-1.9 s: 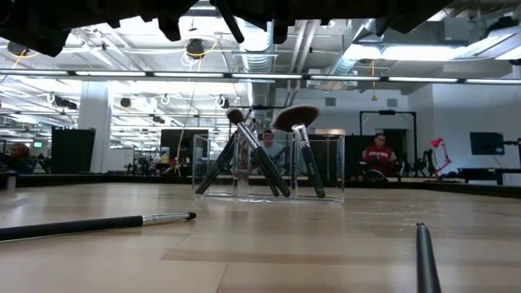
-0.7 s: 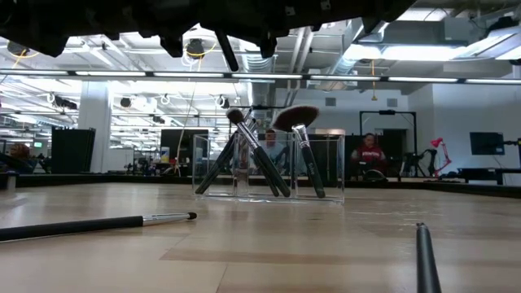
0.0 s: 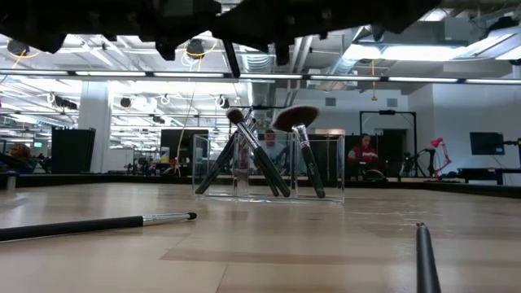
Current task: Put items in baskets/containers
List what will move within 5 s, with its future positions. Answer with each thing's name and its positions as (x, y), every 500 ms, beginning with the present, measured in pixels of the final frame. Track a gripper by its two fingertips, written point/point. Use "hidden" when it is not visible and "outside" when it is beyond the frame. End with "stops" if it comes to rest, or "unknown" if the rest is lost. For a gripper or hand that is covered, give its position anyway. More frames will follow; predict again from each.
round-tipped makeup brush: (225, 34) (261, 73) (270, 107) (266, 121) (268, 136) (261, 155) stops
robot's left gripper: (222, 14)/(221, 5) outside outside outside (191, 0)/outside (191, 0)/outside outside outside outside outside outside
robot's right gripper: (210, 29)/(211, 32) (246, 69)/(248, 71) (259, 90)/(262, 92) (251, 118)/(254, 120) (252, 125)/(257, 128) (253, 127)/(257, 129) (255, 74)/(259, 78) (273, 60)/(276, 63) (287, 78)/(290, 81) (318, 55)/(319, 62) (296, 61)/(300, 66)

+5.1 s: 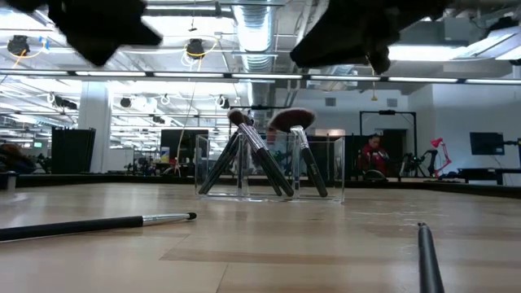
robot's left gripper: (161, 35)/(145, 7) (177, 107)/(171, 96) (168, 36)/(158, 17) (198, 59)/(194, 41) (181, 108)/(185, 99) (156, 143)/(161, 136) (152, 184)/(154, 179) (181, 143)/(186, 138) (144, 192)/(148, 196) (134, 203)/(135, 206) (122, 226)/(122, 232)
robot's right gripper: (292, 59)/(296, 64) (304, 49)/(307, 54) (303, 56)/(306, 60) (299, 71)/(302, 74) (303, 54)/(306, 57) (303, 54)/(306, 56) (310, 50)/(312, 53) stops

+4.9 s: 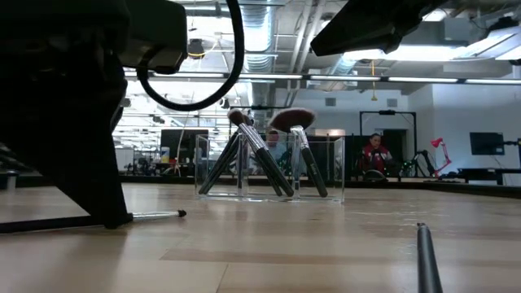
slim black eyeshadow brush: (87, 221) (87, 219) (87, 215) (97, 191) (145, 119) (192, 47) (225, 57) (225, 70) (225, 94) (225, 119) (223, 129)
robot's left gripper: (122, 226)/(122, 232) (124, 226)/(124, 230) (121, 219)/(121, 219) (134, 202)/(134, 203) (200, 34)/(201, 34) (212, 21)/(212, 20) (237, 43)/(237, 43) (226, 41)/(226, 41) (235, 87)/(236, 86) (235, 102)/(235, 101) (234, 111)/(234, 109)
robot's right gripper: (313, 49)/(314, 53) (313, 49)/(314, 53) (313, 49)/(314, 53) (316, 55)/(317, 58) (317, 58)/(319, 60) (315, 58)/(317, 61) (318, 57)/(320, 60) (334, 36)/(336, 41) stops

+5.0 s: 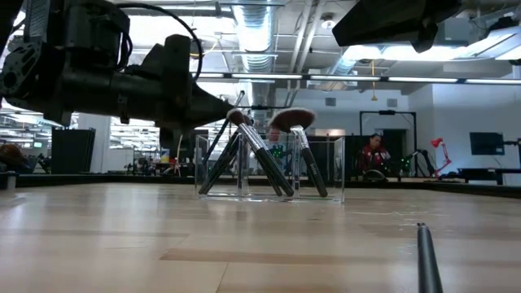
slim black eyeshadow brush: (223, 129) (219, 154) stops
robot's left gripper: (234, 111)/(234, 109) (231, 121)/(233, 118) (230, 81)/(231, 75) (202, 42)/(202, 36) outside outside outside outside outside outside outside
robot's right gripper: (335, 37)/(337, 43) (335, 37)/(337, 43) (336, 38)/(338, 44) (336, 37)/(338, 44) (303, 101)/(306, 104) (273, 54)/(278, 60) (281, 51)/(286, 58) (295, 79)/(299, 85) (319, 51)/(315, 59) (407, 155)/(391, 157) (429, 169)/(408, 168)

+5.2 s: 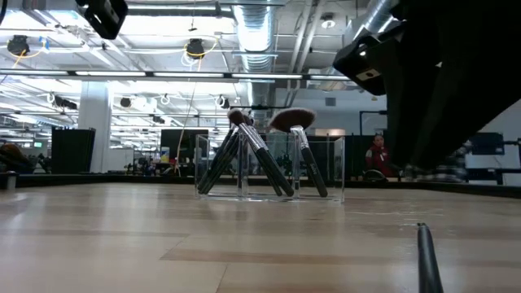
fine-tipped black makeup brush: (427, 260) (427, 260) (427, 260) (427, 260) (427, 260) (427, 260) (418, 259) (409, 258) (354, 220) (295, 204) (245, 210)
robot's right gripper: (417, 170)/(398, 168) (430, 209)/(406, 203) (420, 216)/(398, 209) (435, 225)/(410, 216) (423, 222)/(399, 214) (437, 225)/(411, 217) (440, 242)/(415, 232) (425, 238)/(402, 229) (404, 231)/(399, 229) (355, 193)/(355, 193) (300, 181)/(298, 180)

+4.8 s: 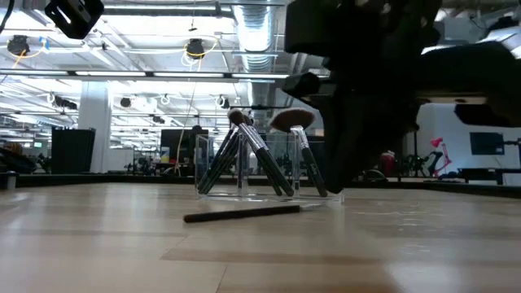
fine-tipped black makeup brush: (256, 212) (228, 207) (212, 203) stops
robot's left gripper: outside outside outside outside (243, 38)/(245, 28) (236, 91)/(237, 87) (218, 128)/(218, 127) (238, 119)/(239, 118) (211, 154)/(212, 154) (205, 181)/(209, 182) (199, 190)/(203, 190)
robot's right gripper: (330, 191)/(329, 190) (269, 160)/(268, 158) (253, 90)/(253, 89) (309, 80)/(309, 80) (352, 48)/(352, 48) (352, 50)/(352, 50) (346, 60)/(346, 60) (354, 67)/(354, 67) (367, 60)/(367, 60) stops

